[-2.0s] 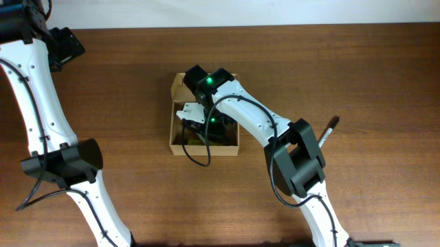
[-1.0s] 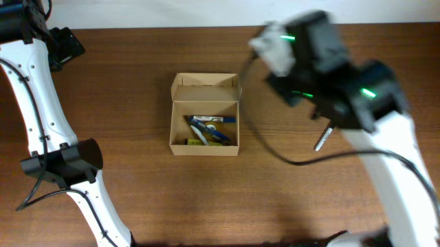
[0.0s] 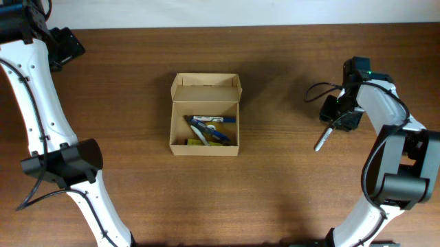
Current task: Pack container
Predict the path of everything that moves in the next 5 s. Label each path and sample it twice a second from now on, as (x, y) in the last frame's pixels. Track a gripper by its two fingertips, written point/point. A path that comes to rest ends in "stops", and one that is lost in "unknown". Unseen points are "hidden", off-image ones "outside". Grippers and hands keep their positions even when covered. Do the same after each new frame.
black and grey marker: (327, 134) (327, 134) (323, 125) (316, 102) (247, 99) (220, 115) (209, 133) (200, 137) stops
robot's left gripper: (39, 77)/(74, 56) (39, 77)/(74, 56) (39, 77)/(74, 56) (39, 77)/(74, 56) (39, 77)/(74, 56) (39, 77)/(74, 56) (39, 77)/(74, 56) (39, 77)/(74, 56) (39, 77)/(74, 56) (44, 76)/(78, 54) (101, 60)/(101, 60)
robot's right gripper: (323, 121)/(335, 127) (320, 126)/(331, 132) (329, 132)/(330, 132) (314, 91)/(314, 91) (234, 80)/(234, 80) (212, 114)/(212, 114) (203, 137)/(203, 137) (202, 133)/(205, 121) (238, 75)/(254, 62) (323, 70)/(331, 70) (300, 93)/(300, 93)

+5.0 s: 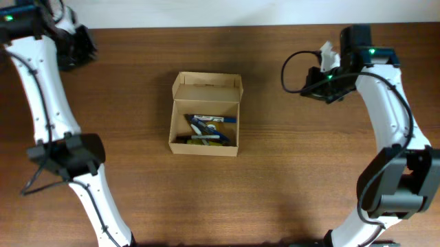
cardboard box with hinged lid: (206, 115) (206, 115) (206, 114) (206, 112) (205, 103) (203, 101) (203, 109) (203, 121) (204, 126) stops
robot's left gripper: (101, 60)/(101, 60) (156, 87)/(156, 87) (182, 99)/(182, 99) (184, 93)/(184, 93) (189, 79)/(189, 79) (177, 66)/(177, 66) (178, 59)/(178, 59) (181, 63)/(181, 63) (190, 93)/(190, 93) (177, 125)/(177, 125) (178, 128)/(178, 128)
robot's right gripper: (300, 93)/(300, 93) (273, 103)/(273, 103) (248, 110)/(248, 110) (240, 94)/(240, 94) (232, 82)/(232, 82) (231, 70)/(231, 70) (227, 69)/(227, 69) (229, 82)/(229, 82) (225, 104)/(225, 104) (226, 112)/(226, 112) (227, 122)/(227, 122)

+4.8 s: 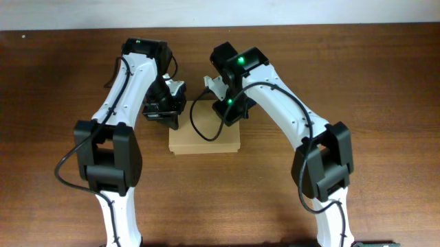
robot's left gripper: (177, 129)/(177, 129) (168, 101)/(168, 101) (105, 41)/(109, 41) (77, 74)/(81, 73) (97, 139)/(115, 138) (76, 160)/(126, 156) stops
robot's right gripper: (227, 123)/(227, 123) (231, 96)/(231, 96) (297, 36)/(297, 36) (383, 128)/(383, 128) (373, 179)/(379, 179) (338, 182)/(387, 175) (344, 181)/(395, 172) (365, 132)/(419, 139) (347, 132)/(388, 144) (333, 143)/(370, 153) (330, 145)/(367, 155)

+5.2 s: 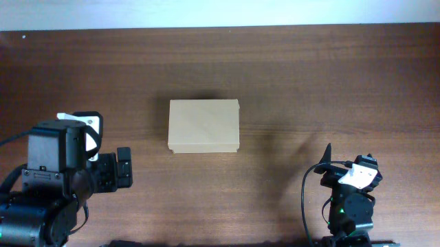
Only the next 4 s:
robot's left gripper: (76, 160)/(126, 157) (56, 126)/(109, 118) (68, 138)/(112, 127) (92, 151)/(130, 142) (101, 159)/(137, 150) stops

